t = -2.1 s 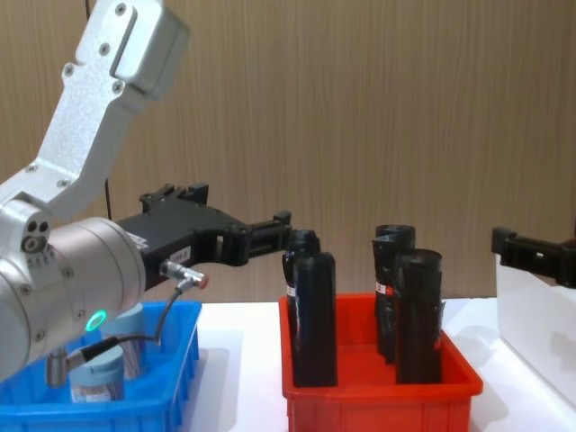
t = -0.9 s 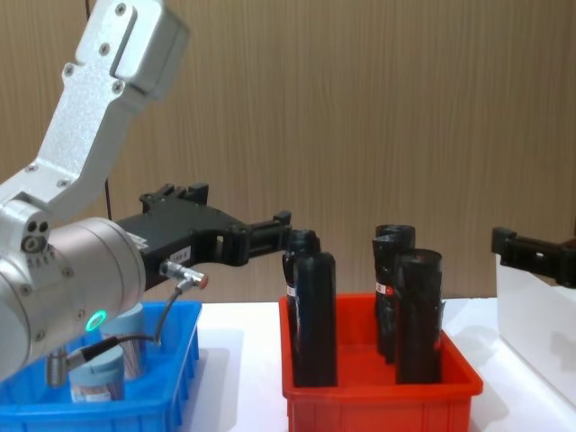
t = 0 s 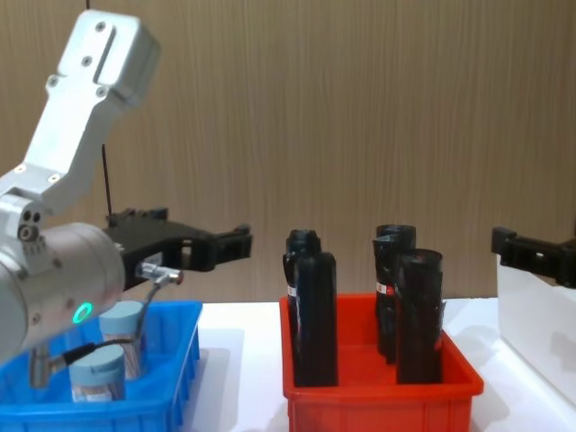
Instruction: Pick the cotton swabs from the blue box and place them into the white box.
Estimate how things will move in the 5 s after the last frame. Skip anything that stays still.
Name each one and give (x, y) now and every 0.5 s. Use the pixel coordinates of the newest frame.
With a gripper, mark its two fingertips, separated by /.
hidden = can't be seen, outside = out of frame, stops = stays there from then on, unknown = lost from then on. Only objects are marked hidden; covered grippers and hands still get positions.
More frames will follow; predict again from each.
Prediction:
clear cotton swab jar with blue lid: (98, 384) (98, 384) (98, 384) (98, 384) (98, 384) (98, 384) (101, 382) (116, 335) (165, 264) (219, 230) (265, 219)
left gripper: (161, 222)/(246, 243) (95, 266)/(182, 276) (62, 307)/(147, 312) (59, 326)/(140, 330) (63, 340)/(141, 343) (68, 354)/(142, 356) (79, 356)/(135, 357) (96, 307)/(148, 309) (147, 232)/(195, 235) (207, 192)/(248, 193) (261, 177)/(296, 177)

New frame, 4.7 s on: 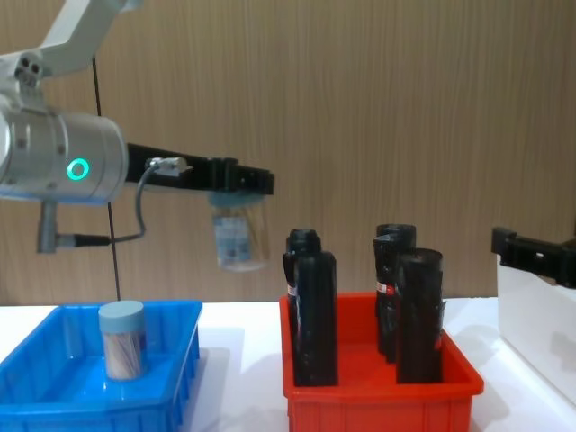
clear cotton swab jar with blue lid: (239, 224) (283, 215) (298, 209) (311, 203) stops
left gripper: (230, 185)/(269, 184) (281, 173)/(314, 172) (298, 168)/(331, 166) (313, 164)/(344, 162) stops
right gripper: (497, 242)/(574, 227) (497, 242)/(574, 227) (489, 243)/(569, 226) (475, 243)/(554, 226) (432, 238)/(505, 226) (389, 233)/(457, 226) (349, 228)/(413, 224) (317, 225)/(378, 221) (296, 223)/(354, 219) (287, 220)/(342, 216) (277, 218)/(330, 213)

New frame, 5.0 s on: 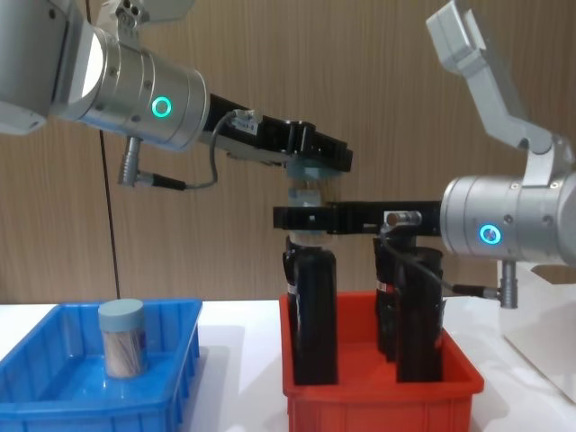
clear cotton swab jar with blue lid: (313, 202) (311, 201) (311, 195) (312, 193) (350, 190) (404, 189) (476, 181) (543, 172) hidden hidden hidden
left gripper: (316, 162)/(347, 160) (314, 162)/(347, 160) (301, 161)/(351, 160) (288, 161)/(356, 159) stops
right gripper: (277, 218)/(330, 213) (279, 213)/(313, 209) (281, 206)/(311, 203) (282, 203)/(311, 200) (318, 203)/(348, 200) (372, 203)/(403, 200) (443, 196)/(476, 193) (511, 186)/(546, 184) outside outside outside

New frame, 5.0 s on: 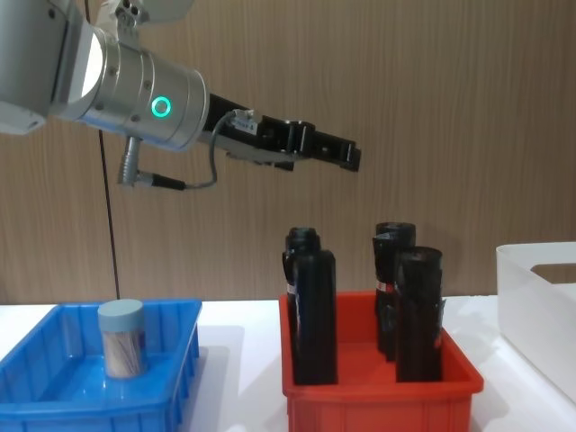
left gripper: (288, 161)/(356, 159) (288, 161)/(356, 159) (288, 161)/(356, 159) (288, 161)/(356, 159) (288, 161)/(356, 159) (288, 161)/(356, 159) (288, 161)/(356, 159) (288, 161)/(356, 159) (263, 174)/(335, 184) (239, 187)/(313, 208) (216, 195)/(295, 226)

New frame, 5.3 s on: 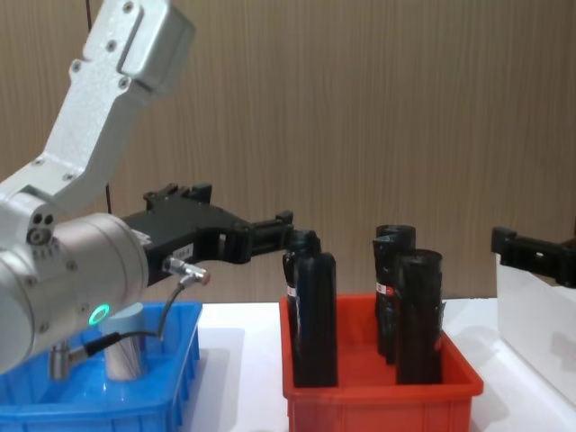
black garbage bag roll: (419, 328) (419, 328) (419, 328) (419, 328) (419, 328) (419, 328) (419, 328) (419, 328) (416, 327) (419, 305) (435, 244)
right gripper: (497, 242)/(574, 227) (497, 242)/(574, 227) (497, 247)/(574, 231) (486, 266)/(554, 253) (471, 282)/(527, 270) (435, 285)/(485, 272) (412, 282)/(458, 269) (391, 279)/(435, 265) (384, 278)/(423, 266) (387, 258)/(423, 247) (408, 197)/(445, 186)

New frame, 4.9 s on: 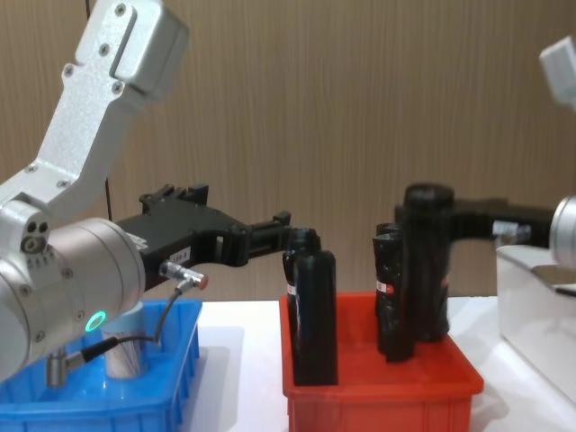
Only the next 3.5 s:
black garbage bag roll: (426, 263) (484, 179) (529, 139) hidden hidden hidden hidden hidden
right gripper: (399, 217)/(434, 205) (457, 129)/(498, 121) (501, 87)/(544, 80) outside outside outside outside outside

